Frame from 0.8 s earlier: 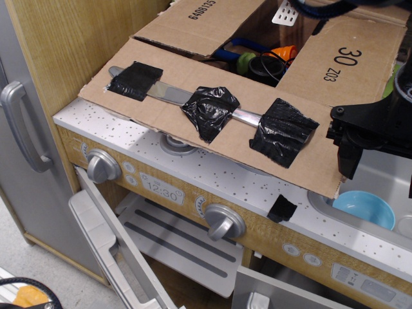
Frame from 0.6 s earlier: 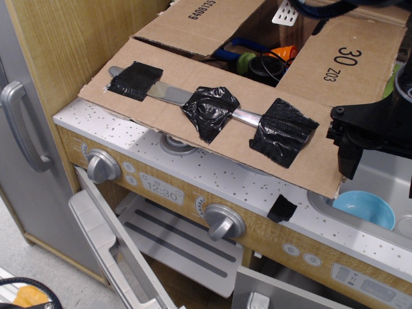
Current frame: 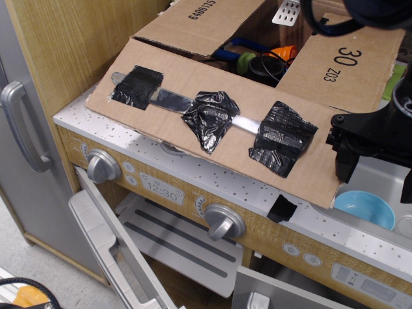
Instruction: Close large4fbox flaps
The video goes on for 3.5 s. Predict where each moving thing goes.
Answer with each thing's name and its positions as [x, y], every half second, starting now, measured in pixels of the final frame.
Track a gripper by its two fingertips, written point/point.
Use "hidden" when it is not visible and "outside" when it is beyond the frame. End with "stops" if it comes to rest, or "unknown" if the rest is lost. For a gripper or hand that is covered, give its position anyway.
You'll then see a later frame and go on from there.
cardboard box flap with taped knife: [220, 117] [219, 114] [218, 112] [217, 109] [220, 91] [225, 72] [237, 62] [250, 53]
black robot gripper: [344, 183]/[404, 203] [350, 195]/[405, 216] [340, 196]/[386, 223] [330, 197]/[366, 230] [331, 166]/[355, 208] [331, 128]/[347, 177] [322, 91]/[342, 138] [313, 55]/[336, 98]

